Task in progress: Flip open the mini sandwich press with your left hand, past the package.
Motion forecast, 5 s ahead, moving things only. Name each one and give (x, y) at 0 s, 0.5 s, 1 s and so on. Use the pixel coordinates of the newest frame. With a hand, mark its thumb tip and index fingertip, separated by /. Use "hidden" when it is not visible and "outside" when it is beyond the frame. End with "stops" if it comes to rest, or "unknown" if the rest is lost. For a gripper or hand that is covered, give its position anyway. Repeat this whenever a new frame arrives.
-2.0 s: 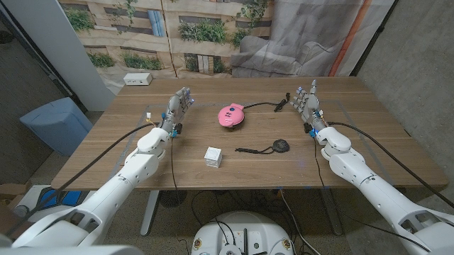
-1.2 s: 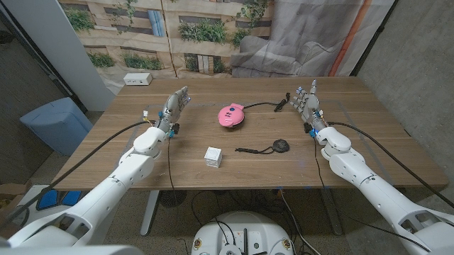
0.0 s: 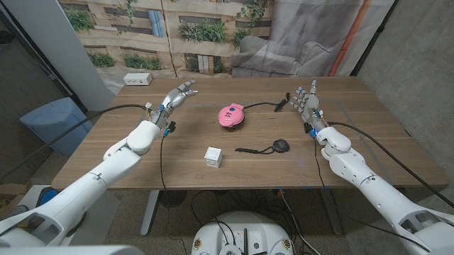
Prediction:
left robot hand: (197, 91)/(194, 81) (201, 95)/(199, 80) (206, 99)/(204, 80) (212, 109)/(215, 89) (214, 119)/(220, 97) (215, 127)/(224, 104) (215, 129)/(225, 107) (215, 132)/(225, 111) (216, 133)/(226, 113) (219, 134)/(228, 113) (221, 134)/(230, 116)

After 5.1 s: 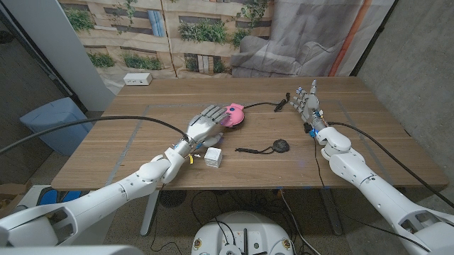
left robot hand: (221, 134)/(230, 116) (224, 132)/(230, 116) (225, 130)/(232, 115) (226, 128)/(233, 115) (225, 126)/(233, 114) (225, 124)/(233, 112) (224, 122)/(233, 111) (224, 119)/(232, 109) (225, 116)/(233, 105) (226, 113)/(234, 102) (227, 110)/(235, 100)

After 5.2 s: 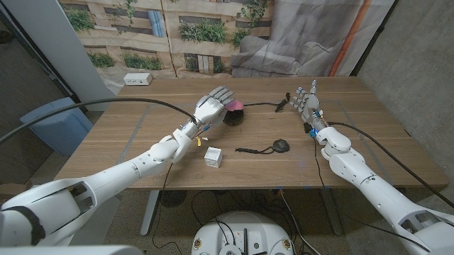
pink mini sandwich press: (232, 111) (232, 110) (231, 109) (231, 108) (232, 106) (232, 106) (232, 105) stops
left robot hand: (227, 108)/(235, 98) (228, 105)/(236, 95) (229, 101)/(237, 91) (230, 98)/(238, 88) (232, 94)/(239, 84) (233, 91)/(240, 81) (233, 89)/(242, 79) (235, 89)/(243, 79) (236, 88)/(244, 77) (236, 87)/(244, 75) (235, 86)/(243, 72)

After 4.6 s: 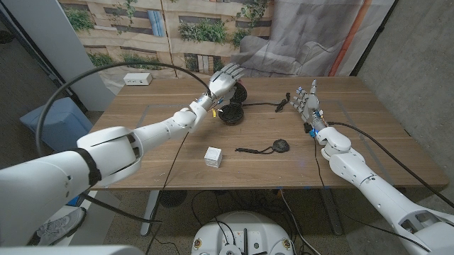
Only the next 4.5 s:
left robot hand: (236, 87)/(244, 74) (235, 86)/(243, 72) (235, 86)/(242, 72) (235, 86)/(242, 72) (231, 86)/(236, 71) (224, 85)/(226, 70) (217, 85)/(215, 70) (207, 83)/(204, 72) (198, 82)/(192, 73) (192, 81)/(185, 74)

